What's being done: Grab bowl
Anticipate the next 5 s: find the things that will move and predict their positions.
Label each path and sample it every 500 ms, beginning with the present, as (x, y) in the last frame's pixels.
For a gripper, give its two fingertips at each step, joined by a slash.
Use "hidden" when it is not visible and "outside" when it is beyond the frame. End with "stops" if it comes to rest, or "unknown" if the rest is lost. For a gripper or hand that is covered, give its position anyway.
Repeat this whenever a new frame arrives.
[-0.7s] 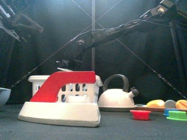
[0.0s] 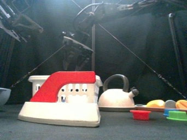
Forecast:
light blue bowl: (2, 98) (2, 98) (2, 98) (2, 98) (2, 98) (2, 98) (2, 98) (2, 98) (3, 97) (4, 96) (6, 95)
left gripper: (42, 30)/(26, 42) (28, 42)/(17, 48) (13, 54)/(8, 54) (3, 71)/(1, 70) (14, 68)/(11, 66) (27, 51)/(25, 50) (26, 61)/(28, 60) (11, 76)/(18, 75) (9, 83)/(16, 81) (11, 88)/(16, 85) (14, 93)/(16, 89)
right gripper: (77, 72)/(65, 70) (80, 54)/(75, 61) (82, 37)/(84, 53) (100, 28)/(96, 47) (111, 17)/(103, 37) (115, 17)/(106, 37) (124, 18)/(114, 37) (128, 20)/(118, 37) (129, 20)/(119, 38) stops

